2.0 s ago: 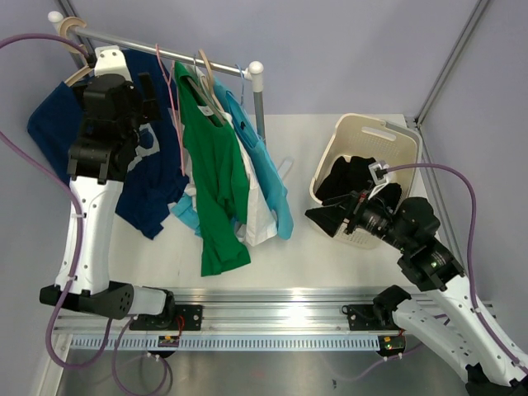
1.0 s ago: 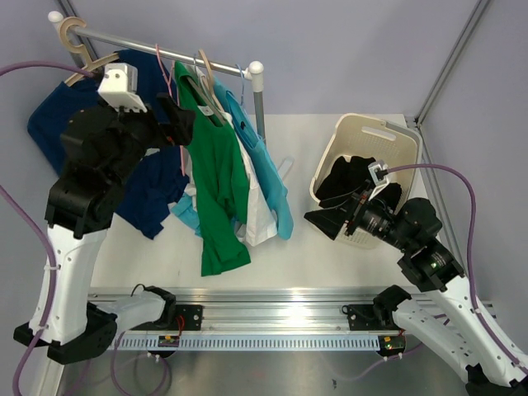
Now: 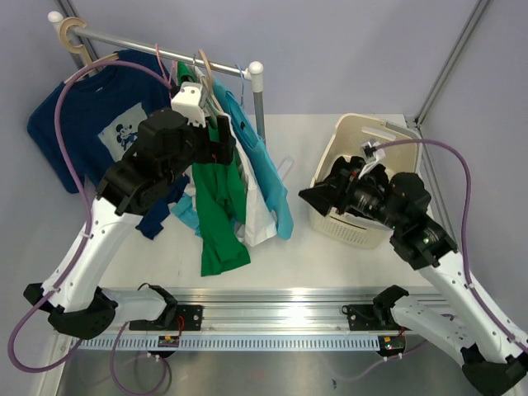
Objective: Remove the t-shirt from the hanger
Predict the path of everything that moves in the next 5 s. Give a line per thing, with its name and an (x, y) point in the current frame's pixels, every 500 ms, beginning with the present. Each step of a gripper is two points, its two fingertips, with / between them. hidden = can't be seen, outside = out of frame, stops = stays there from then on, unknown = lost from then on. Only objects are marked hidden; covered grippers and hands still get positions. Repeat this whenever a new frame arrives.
light blue t-shirt: (248, 169) (252, 161) (257, 153) (267, 153) (284, 167) (301, 179) (321, 159) (343, 139) (348, 142) (308, 187) (300, 201)
light blue wire hanger: (243, 116) (246, 106) (249, 96) (262, 96) (289, 115) (316, 130) (361, 99) (394, 81) (380, 96) (321, 162) (301, 178)
robot's left gripper: (198, 134)/(234, 140) (166, 151)/(201, 163) (191, 183)/(221, 197) (190, 189)/(220, 204) (192, 185)/(220, 202) (196, 186)/(223, 204) (198, 188)/(225, 204) (212, 182)/(239, 194) (214, 176)/(244, 184) (185, 186)/(206, 211) (196, 174)/(211, 210)
robot's right gripper: (301, 193)/(316, 185) (263, 172)/(278, 165) (273, 163)/(273, 163) (285, 156)/(285, 156) (314, 184)/(314, 184) (347, 194)/(347, 194) (377, 177)/(377, 177) (389, 169)/(389, 169) (414, 176)/(414, 176) (351, 235)/(351, 235) (329, 260)/(329, 260)

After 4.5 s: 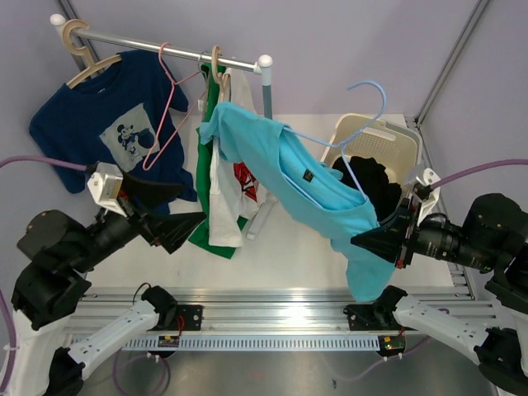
light blue t-shirt: (307, 188) (300, 201) (293, 214) (292, 216) (292, 216) (292, 216) (286, 212) (273, 210) (255, 223) (243, 233) (242, 225)
light blue wire hanger: (320, 163) (300, 179) (280, 194) (277, 194) (277, 192) (277, 192) (263, 189) (234, 190) (215, 195) (201, 199) (188, 202)
robot's left gripper: (185, 186)/(206, 211) (196, 174)/(211, 209) (254, 156)/(274, 176) (277, 163)/(293, 179) (285, 158)/(296, 167) (290, 161)/(291, 162) (273, 154)/(274, 155) (225, 151)/(226, 151) (182, 162)/(183, 162) (166, 177)/(167, 177) (149, 188)/(149, 189)
robot's right gripper: (351, 236)/(351, 236) (329, 260)/(329, 260) (320, 251)/(320, 251) (313, 246)/(313, 246) (312, 246)/(312, 246) (312, 246)/(312, 246) (314, 259)/(325, 233) (331, 236)/(331, 236) (330, 219)/(330, 219) (329, 203)/(329, 203) (323, 187)/(323, 187)

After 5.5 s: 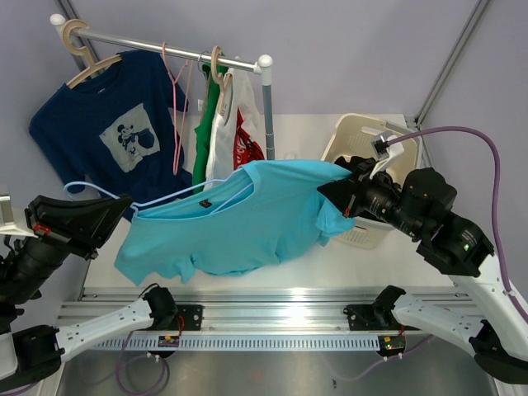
light blue t-shirt: (238, 221) (238, 221) (250, 223) (270, 244) (264, 251) (261, 254) stops
light blue wire hanger: (175, 203) (172, 197) (189, 175) (250, 160) (240, 191) (241, 231) (256, 259) (262, 260) (261, 257) (262, 252) (292, 237)
robot's left gripper: (127, 195)/(127, 196) (117, 198)/(117, 198) (130, 184)/(130, 185) (203, 157)/(204, 158) (175, 186)/(175, 187) (199, 224)/(199, 225) (219, 246)/(220, 247) (241, 241)/(242, 242) (242, 239)/(243, 240) (231, 221)/(246, 239) (206, 205)/(226, 227)
robot's right gripper: (321, 185)/(321, 185) (323, 181)/(323, 181) (304, 183)/(304, 183) (297, 194)/(297, 194) (280, 212)/(291, 209) (297, 181)/(319, 172) (307, 220)/(317, 198) (293, 260)/(298, 245) (297, 260)/(300, 252) (299, 259)/(299, 259) (332, 256)/(332, 256)

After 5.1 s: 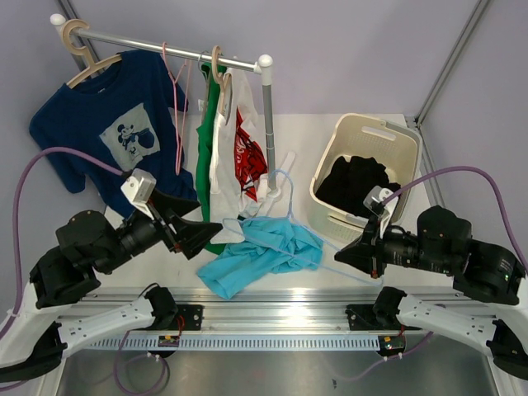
light blue t-shirt: (261, 254) (261, 254) (261, 254) (261, 254) (261, 254) (261, 254) (261, 254) (261, 254) (259, 257) (291, 202) (358, 134)
light blue wire hanger: (297, 235) (290, 186) (273, 141) (261, 130) (248, 120) (240, 122) (242, 122) (243, 122) (249, 124) (244, 122) (242, 123)
robot's left gripper: (200, 203)/(222, 224) (197, 203)/(225, 216) (193, 206)/(222, 216) (191, 210)/(218, 221) (191, 216)/(216, 229) (197, 221)/(222, 237) (212, 233)/(235, 249) (214, 239)/(234, 255) stops
robot's right gripper: (335, 254)/(335, 254) (315, 207)/(315, 207) (285, 164)/(285, 164) (269, 150)/(269, 150) (262, 142)/(262, 141) (254, 164)/(288, 156) (269, 230)/(295, 216) (257, 247)/(282, 237) (273, 241)/(273, 241) (305, 173)/(305, 173) (405, 78)/(405, 78)

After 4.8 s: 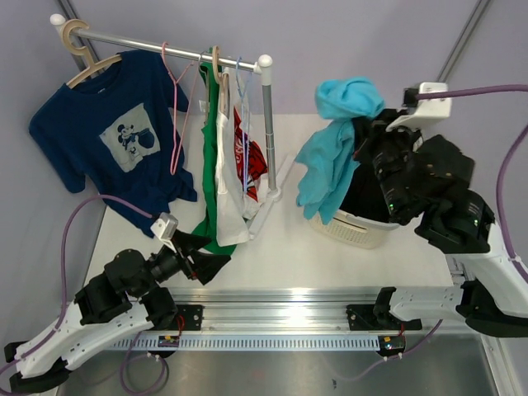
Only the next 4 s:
light blue t-shirt: (336, 147) (381, 124) (365, 149) (349, 175) (346, 185) stops
robot's left gripper: (212, 239)/(230, 255) (215, 240)/(233, 257) (217, 240)/(235, 257) (217, 241)/(235, 257) (217, 241)/(236, 257) (220, 225)/(241, 242) (223, 220)/(243, 240) (229, 231)/(245, 256) (226, 230)/(241, 256)
robot's right gripper: (360, 116)/(361, 116) (424, 44)/(424, 44) (386, 99)/(386, 99) (364, 184)/(364, 184) (346, 182)/(369, 197) (348, 139)/(373, 153) (312, 220)/(336, 211) (322, 239)/(340, 221) (318, 238)/(337, 220)

